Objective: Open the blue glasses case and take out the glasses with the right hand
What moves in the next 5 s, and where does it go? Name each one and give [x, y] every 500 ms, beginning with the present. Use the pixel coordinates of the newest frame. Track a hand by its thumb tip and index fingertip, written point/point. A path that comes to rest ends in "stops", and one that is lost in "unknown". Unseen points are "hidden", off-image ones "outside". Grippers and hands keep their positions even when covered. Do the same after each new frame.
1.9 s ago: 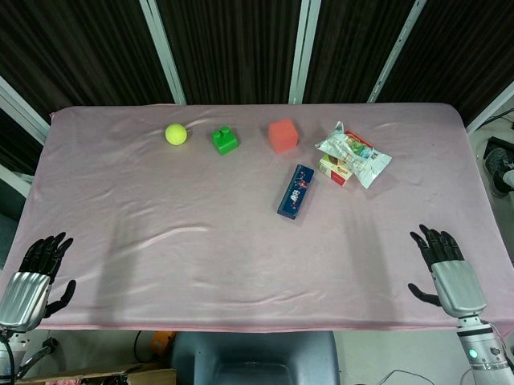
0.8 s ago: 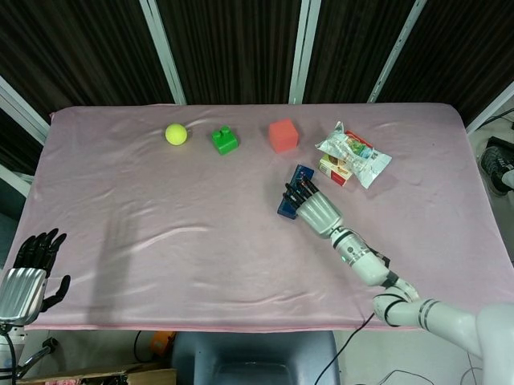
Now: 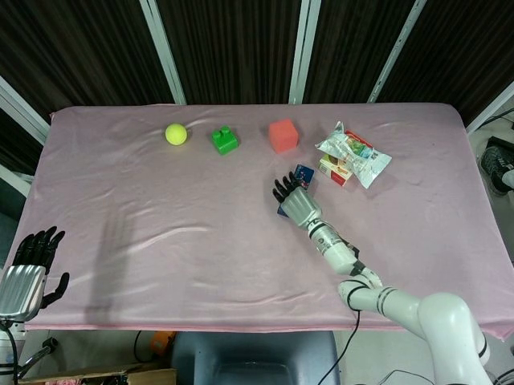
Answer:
blue glasses case: [296, 192] [297, 195] [296, 208] [300, 231] [297, 234] [296, 234] [293, 237] [291, 239] [292, 240] [290, 238] [282, 233]
left robot hand: [67, 274]/[63, 232] [68, 276]/[66, 234] [68, 278]/[67, 236] [69, 281]/[68, 238] [67, 280]/[66, 238] [69, 281]/[68, 239] [70, 282]/[69, 239] [70, 282]/[69, 239] [70, 282]/[69, 239] [71, 282]/[71, 240] [73, 283]/[73, 241]
right robot hand: [288, 211]/[276, 195] [289, 213]/[278, 200] [287, 225]/[275, 215] [289, 245]/[275, 238] [288, 248]/[270, 227] [302, 245]/[284, 221] [310, 244]/[295, 222] [308, 243]/[295, 223] [304, 240]/[295, 227] [299, 234]/[289, 222] [281, 227]/[268, 212]

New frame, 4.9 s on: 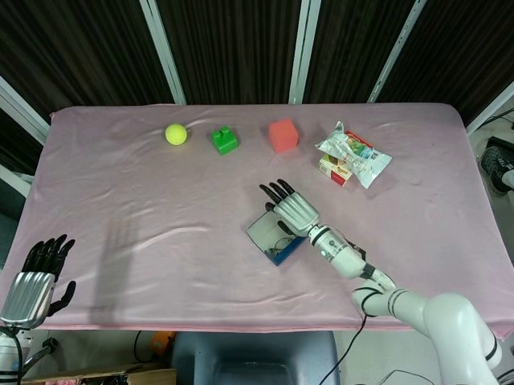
blue glasses case: [282, 233] [281, 232] [280, 232] [278, 237] [276, 252] [288, 274] [305, 275] stops
wire-rimmed glasses: [289, 238] [289, 238] [288, 238] [287, 241] [288, 251] [293, 263] [299, 262] stops
right robot hand: [279, 223]/[267, 208] [287, 242]/[272, 227] [292, 259]/[275, 245] [288, 271]/[271, 257] [306, 286]/[288, 271] [334, 285]/[318, 271] [335, 265]/[322, 250] [330, 261]/[317, 243] [305, 261]/[292, 245] [303, 256]/[293, 243] [303, 254]/[295, 244]

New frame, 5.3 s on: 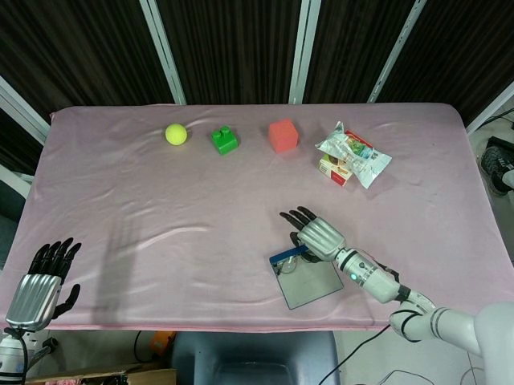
blue glasses case: [306, 273] [305, 274] [301, 270] [294, 261] [287, 253] [288, 250] [302, 237] [319, 233] stops
wire-rimmed glasses: [299, 260] [297, 262] [294, 258] [287, 250] [284, 250] [291, 280] stops
right robot hand: [303, 254]/[296, 245] [301, 256]/[294, 246] [297, 252]/[291, 242] [292, 244]/[287, 234] [287, 237]/[285, 227] [289, 233]/[287, 224] [306, 219]/[304, 210] [328, 220]/[323, 205] [322, 244]/[310, 220] [311, 274]/[301, 263] [299, 279]/[293, 271]

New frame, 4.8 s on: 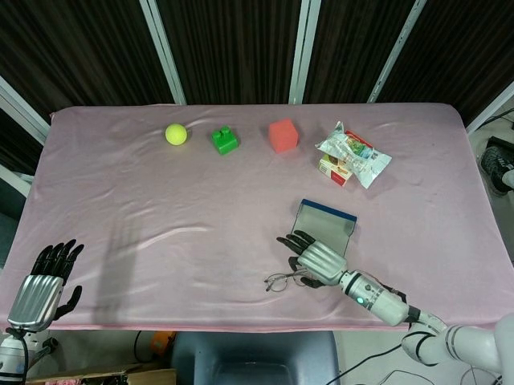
wire-rimmed glasses: [291, 280] [291, 280] [291, 280] [289, 280] [287, 281] [282, 281] [269, 275] [235, 257] [213, 250] stops
right robot hand: [302, 279]/[295, 269] [295, 279]/[290, 274] [294, 279]/[290, 275] [292, 279]/[288, 276] [288, 279]/[285, 276] [283, 278]/[280, 275] [270, 272]/[267, 268] [235, 255]/[233, 251] [212, 246]/[209, 241] [220, 248]/[210, 231] [285, 261]/[267, 228]

